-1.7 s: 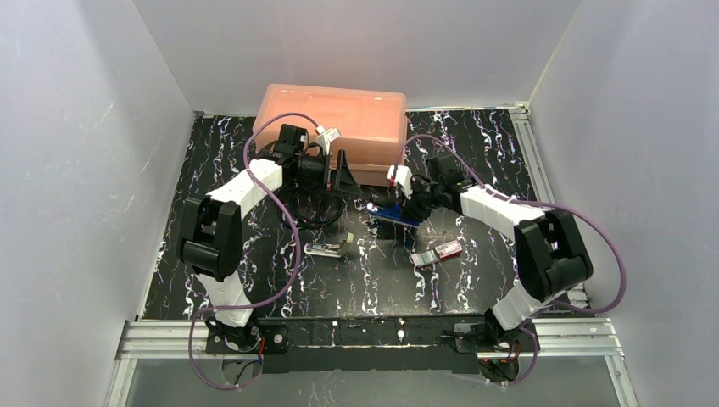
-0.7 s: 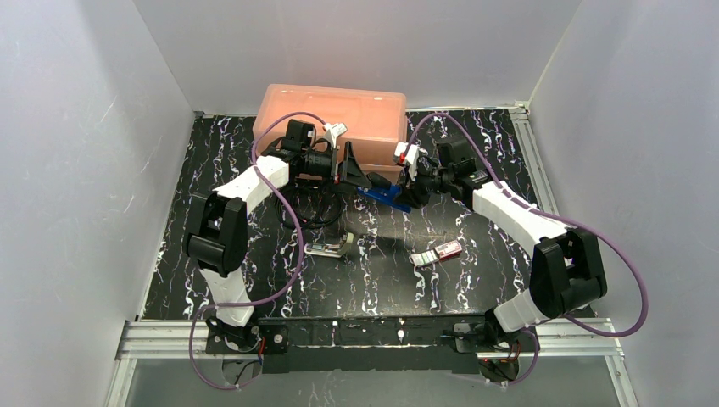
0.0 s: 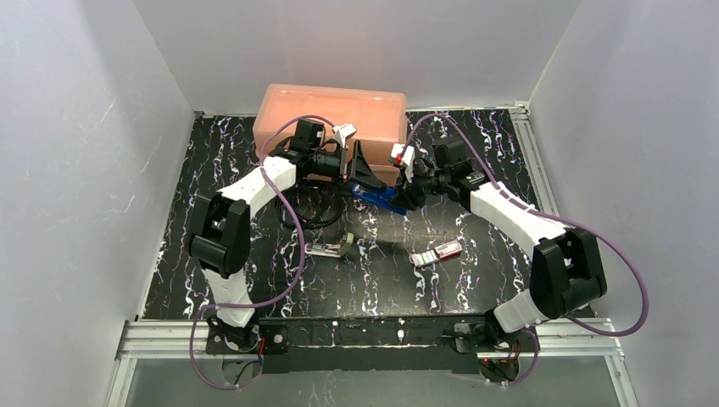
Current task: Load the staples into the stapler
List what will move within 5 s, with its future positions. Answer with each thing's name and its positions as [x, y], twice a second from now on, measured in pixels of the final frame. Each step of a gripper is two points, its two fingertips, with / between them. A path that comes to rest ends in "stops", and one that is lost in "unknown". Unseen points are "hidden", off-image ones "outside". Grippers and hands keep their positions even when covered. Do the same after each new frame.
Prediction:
blue stapler: [381, 196] [381, 196] [382, 197] [391, 205] [402, 217] [403, 218] [403, 218] [403, 218] hidden hidden hidden
robot's left gripper: [368, 195]/[381, 185] [374, 192]/[379, 188] [373, 194]/[380, 189] [355, 193]/[372, 193] [323, 186]/[342, 200] [301, 201]/[319, 223] [287, 206]/[304, 228] [284, 202]/[302, 224] stops
robot's right gripper: [389, 202]/[391, 194] [389, 200]/[391, 193] [389, 201]/[392, 194] [402, 207]/[404, 200] [413, 227]/[414, 220] [410, 226]/[411, 205] [373, 231]/[376, 206] [347, 249]/[348, 226] [344, 246]/[345, 232] [345, 246]/[346, 235] [353, 246]/[354, 236]

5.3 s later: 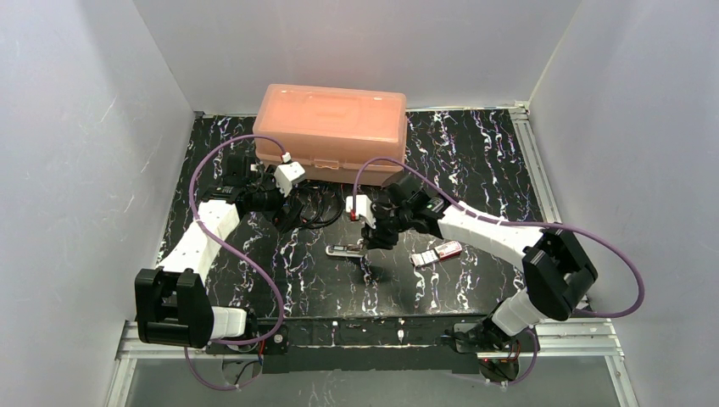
small beige stapler: [348, 248] [350, 250] [349, 252] [351, 250] [353, 249] [354, 247] [352, 240] [347, 210] [344, 195] [344, 198] [346, 203]
robot's left gripper: [283, 200]/[301, 222] [283, 204]/[300, 225] [281, 210]/[298, 231] [274, 209]/[295, 229] [270, 211]/[292, 230] [270, 211]/[292, 230] [276, 207]/[298, 225] [312, 195]/[325, 198] [330, 201]/[339, 190] [343, 205]/[346, 201] [336, 208]/[348, 203]
robot's right gripper: [367, 246]/[367, 236] [365, 244]/[365, 234] [354, 244]/[355, 234] [343, 246]/[344, 236] [344, 255]/[347, 235] [361, 258]/[364, 239] [362, 252]/[363, 242] [358, 210]/[360, 200] [354, 203]/[356, 193] [354, 205]/[356, 194] [356, 212]/[357, 202]

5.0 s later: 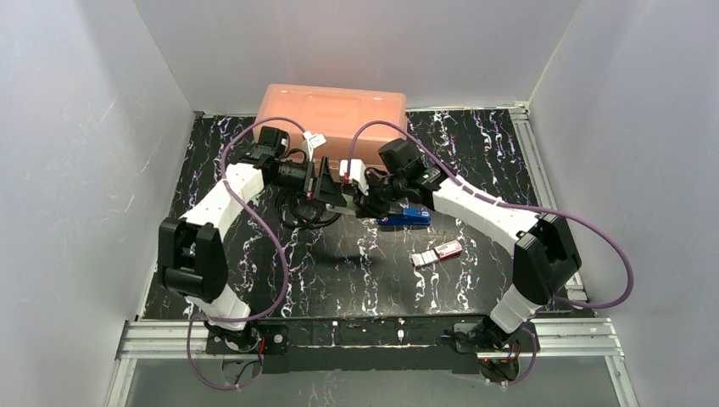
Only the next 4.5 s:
small beige stapler: [346, 203] [371, 225] [378, 232] [380, 236] stops
robot's left gripper: [334, 206]/[347, 203] [300, 196]/[322, 207] [290, 189]/[314, 205] [289, 191]/[313, 207] [282, 188]/[308, 204] [269, 175]/[299, 187] [262, 161]/[294, 169] [253, 160]/[287, 167] [240, 159]/[277, 171] [241, 164]/[278, 174]
robot's right gripper: [357, 214]/[358, 204] [383, 235]/[383, 225] [391, 247]/[391, 238] [391, 247]/[391, 232] [393, 250]/[393, 225] [398, 213]/[409, 185] [414, 180]/[438, 157] [424, 162]/[454, 143] [451, 143]/[487, 129] [462, 147]/[500, 135]

